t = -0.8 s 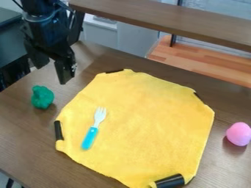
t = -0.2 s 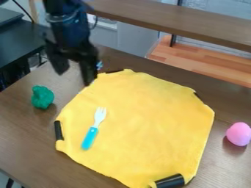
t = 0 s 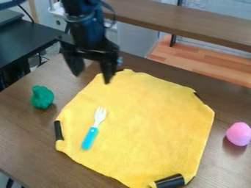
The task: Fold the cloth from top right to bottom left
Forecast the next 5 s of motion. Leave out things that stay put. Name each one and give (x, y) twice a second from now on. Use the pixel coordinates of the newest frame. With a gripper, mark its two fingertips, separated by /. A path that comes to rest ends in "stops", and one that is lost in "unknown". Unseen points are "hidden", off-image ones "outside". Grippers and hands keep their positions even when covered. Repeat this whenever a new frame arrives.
yellow cloth: (136, 127) (136, 127) (136, 127) (136, 127) (136, 127) (136, 127) (136, 127) (127, 131) (117, 133) (106, 130) (95, 128)
robot gripper: (77, 75)/(107, 83) (118, 80)/(149, 81) (151, 86)/(181, 83) (170, 93)/(199, 91) (189, 100)/(217, 99) (190, 101)/(208, 98) (190, 102)/(199, 98) (153, 94)/(162, 92) (117, 92)/(125, 91) (79, 99)/(90, 98) (42, 106)/(55, 105)

